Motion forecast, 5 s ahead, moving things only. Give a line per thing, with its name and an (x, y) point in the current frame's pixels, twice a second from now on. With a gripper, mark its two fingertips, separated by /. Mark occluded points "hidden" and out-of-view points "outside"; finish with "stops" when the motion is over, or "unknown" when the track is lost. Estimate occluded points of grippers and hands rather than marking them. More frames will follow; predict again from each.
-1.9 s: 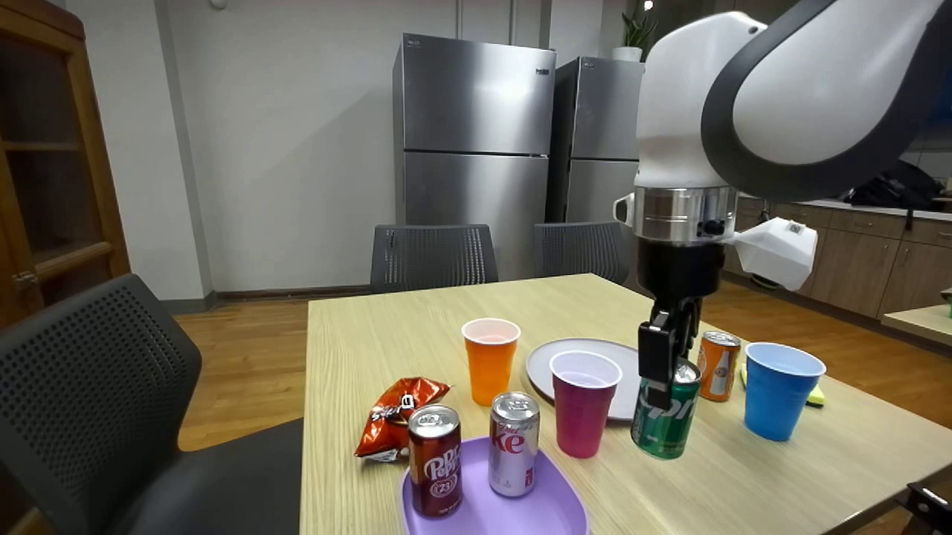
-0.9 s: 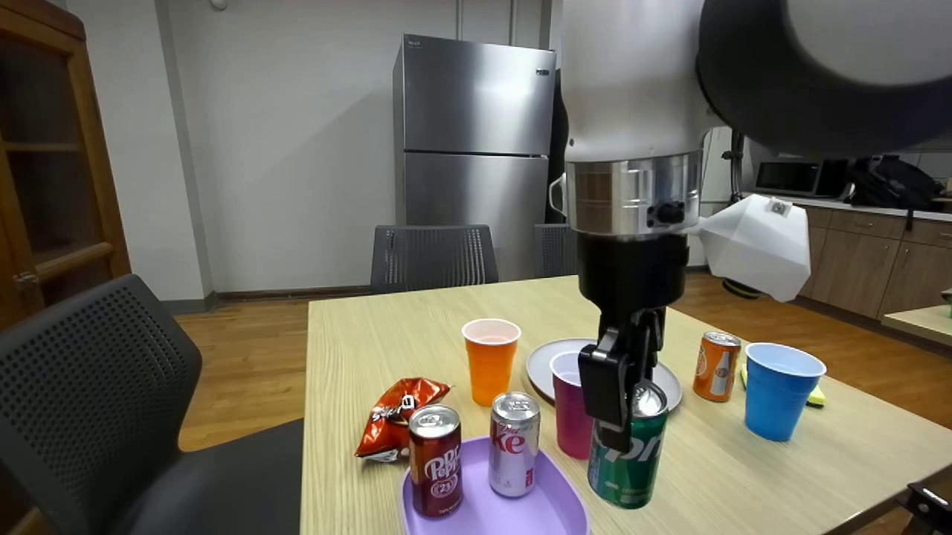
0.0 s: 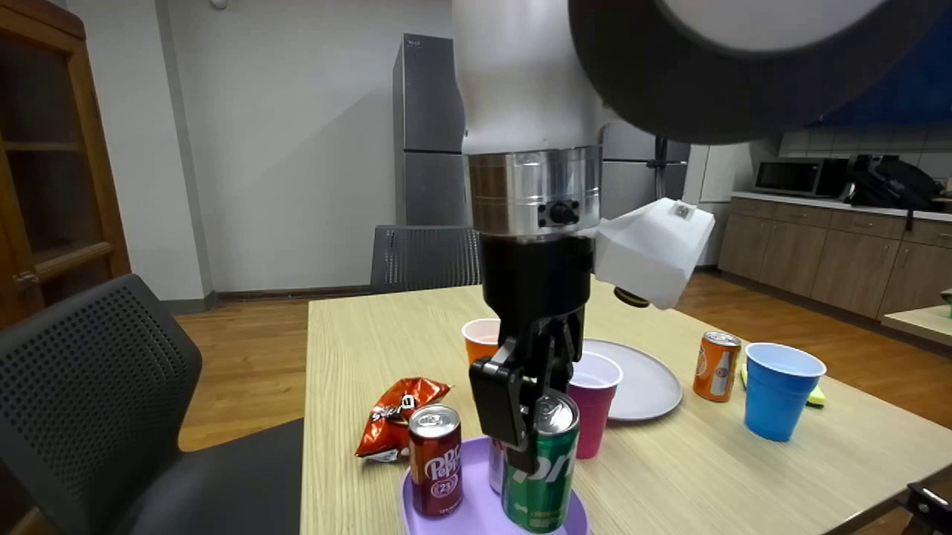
green Sprite can: (540, 462) (504, 477) (477, 492) (463, 499) (464, 503) (464, 507) stops
gripper: (552, 415)/(527, 461) (517, 432)/(487, 478) (490, 447)/(456, 492) (479, 457)/(441, 500) (480, 461)/(443, 503) (482, 462)/(440, 510) (484, 434)/(425, 492) (500, 372)/(442, 420) (563, 312)/(510, 343) (636, 281)/(586, 300) (696, 273)/(645, 285)

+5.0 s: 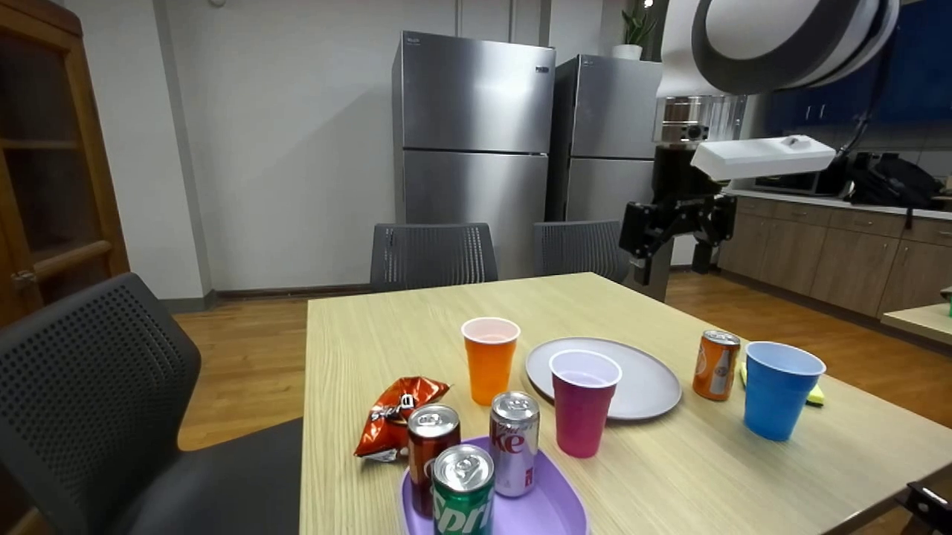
orange soda can: (716, 367) (716, 367) (716, 367) (716, 367) (716, 367) (716, 367) (716, 367) (716, 366) (713, 357) (710, 337) (708, 310)
gripper: (696, 273)/(645, 285) (737, 270)/(685, 278) (752, 282)/(699, 287) (748, 300)/(698, 306) (745, 318)/(695, 324) (743, 335)/(694, 341) (744, 345)/(696, 352) (736, 352)/(700, 357) (733, 350)/(701, 355) (728, 324)/(696, 329) (726, 294)/(696, 302)

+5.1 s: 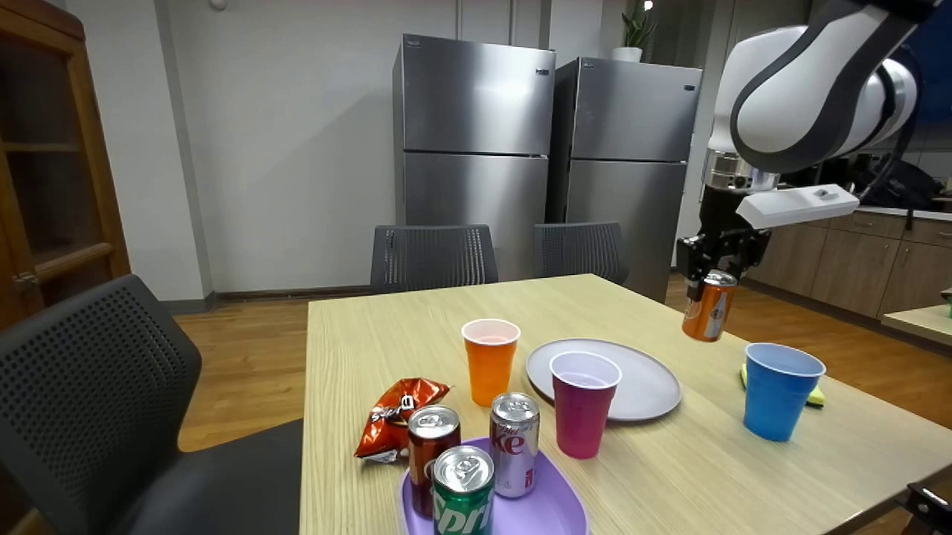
orange soda can: (708, 306) (686, 289) (660, 273) (619, 283) (599, 315) (598, 348) (589, 379) (574, 406) (563, 431) (559, 455) (547, 470)
gripper: (726, 291)/(696, 299) (708, 270)/(679, 280) (678, 253)/(649, 264) (634, 258)/(605, 272) (614, 282)/(585, 303) (613, 312)/(587, 338) (601, 342)/(576, 371) (584, 367)/(557, 399) (574, 392)/(543, 424) (572, 416)/(538, 450) (562, 432)/(525, 463)

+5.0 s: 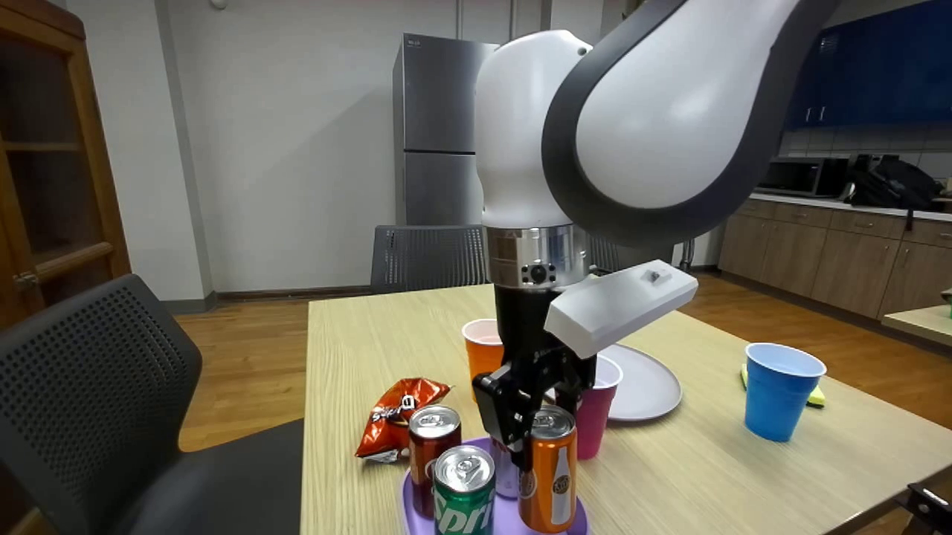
orange soda can: (547, 470) (537, 479) (533, 484) stops
gripper: (562, 432)/(525, 463) (553, 441)/(514, 471) (547, 447)/(508, 476) (550, 445)/(506, 476) (557, 424)/(498, 462) (563, 377)/(505, 407) (584, 313)/(526, 332) (602, 286)/(546, 302) (607, 288)/(551, 304) (603, 304)/(550, 324) (600, 337)/(548, 360)

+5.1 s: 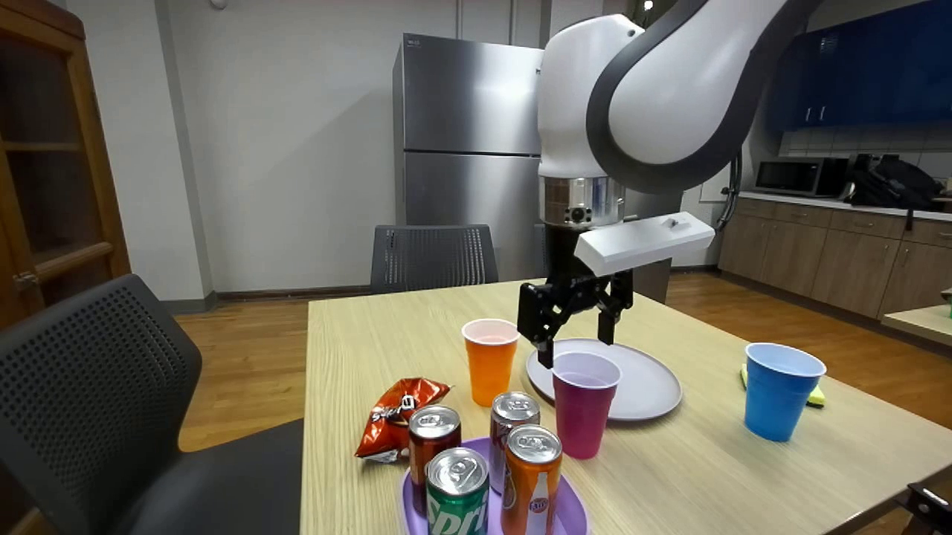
magenta plastic cup: (583, 403) (583, 403) (583, 403) (582, 400) (581, 397) (576, 381) (579, 337) (611, 318) (629, 318) (632, 321) (624, 325)
gripper: (601, 341)/(549, 364) (598, 358)/(547, 381) (593, 369)/(542, 392) (576, 383)/(550, 395) (562, 390)/(560, 391) (553, 368)/(550, 368) (554, 323)/(552, 324) (590, 304)/(588, 304) (615, 302)/(613, 302) (616, 310)/(614, 311) (606, 314)/(604, 314)

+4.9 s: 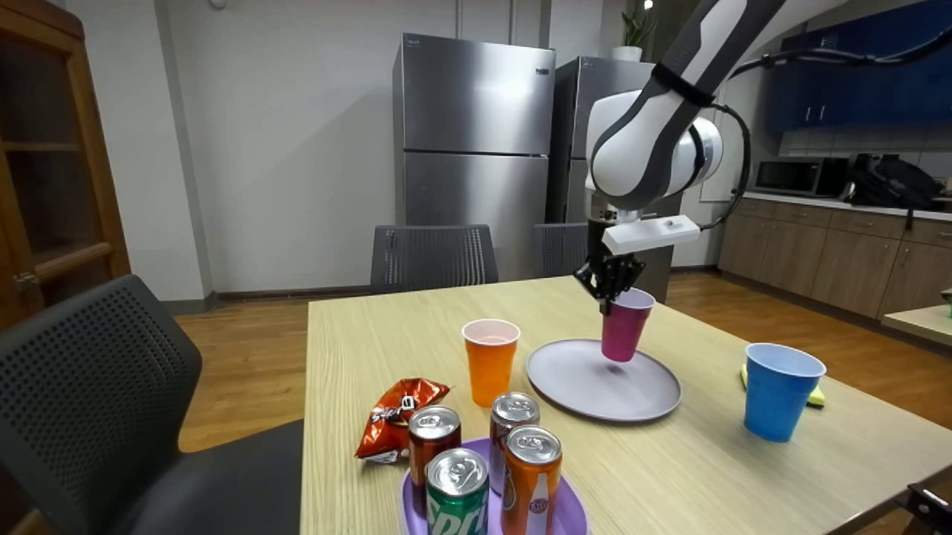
gripper: (607, 313)/(606, 314) (600, 317)/(598, 317) (597, 316)/(593, 318) (608, 306)/(581, 314) (606, 281)/(567, 290) (589, 267)/(548, 277) (570, 267)/(525, 278) (566, 276)/(516, 289) (570, 289)/(519, 305) (567, 306)/(516, 324) (554, 310)/(505, 327)

